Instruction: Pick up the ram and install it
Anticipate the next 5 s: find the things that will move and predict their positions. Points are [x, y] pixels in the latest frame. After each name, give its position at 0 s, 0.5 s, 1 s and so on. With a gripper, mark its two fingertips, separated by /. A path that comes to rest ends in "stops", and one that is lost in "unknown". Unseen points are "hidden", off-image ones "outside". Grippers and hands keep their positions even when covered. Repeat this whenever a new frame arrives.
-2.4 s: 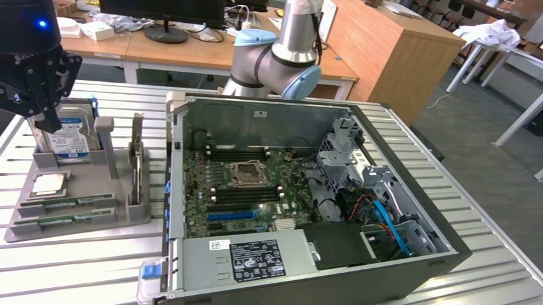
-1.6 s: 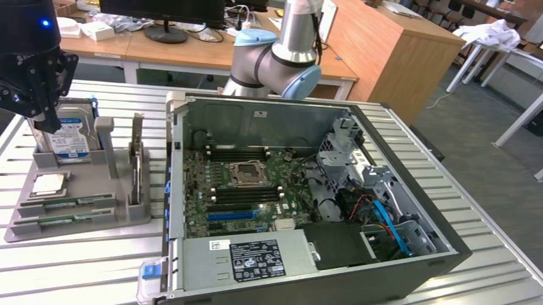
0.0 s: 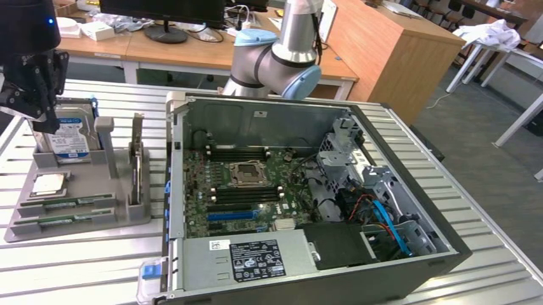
gripper: [49, 130]/[49, 130] [48, 131]/[48, 131] [48, 131]/[48, 131] [48, 132]/[48, 132] [48, 132]/[48, 132] [48, 132]/[48, 132] [50, 128]/[46, 137] [50, 126]/[45, 138] [51, 128]/[45, 140] [53, 131]/[47, 143] [55, 134]/[49, 146]

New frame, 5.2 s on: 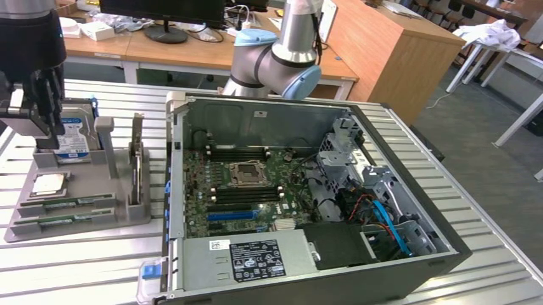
gripper: [56, 135]/[50, 147] [57, 138]/[52, 150] [58, 140]/[53, 153] [59, 142]/[54, 155] [61, 145]/[56, 157] [62, 147]/[57, 159] [63, 149]/[58, 161] [64, 151]/[59, 163] [65, 153]/[60, 165] stops

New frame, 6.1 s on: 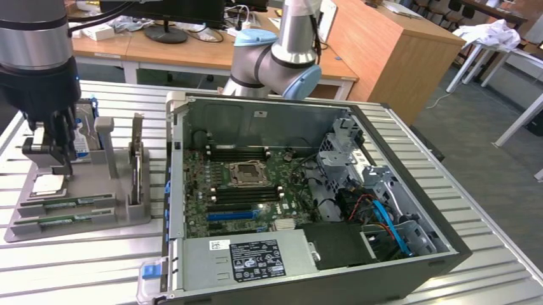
gripper: [69, 161]/[64, 173] [70, 162]/[65, 175] [71, 164]/[66, 176] [72, 165]/[67, 178] [72, 167]/[68, 179] [73, 169]/[69, 181] [74, 170]/[70, 182] [75, 172]/[71, 184] [76, 174]/[72, 186] stops

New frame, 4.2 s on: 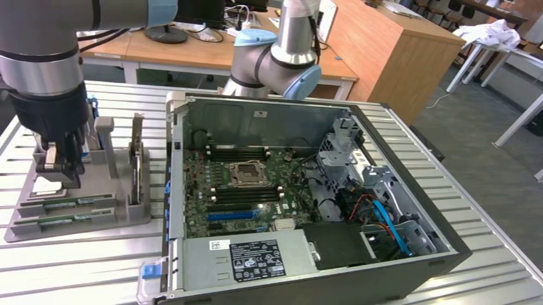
gripper: [77, 174]/[73, 187] [77, 176]/[74, 189] [78, 178]/[74, 190] [78, 179]/[75, 192] [79, 181]/[75, 193] [79, 182]/[76, 194] [80, 183]/[76, 196] [80, 185]/[77, 197] [81, 186]/[77, 198] stops

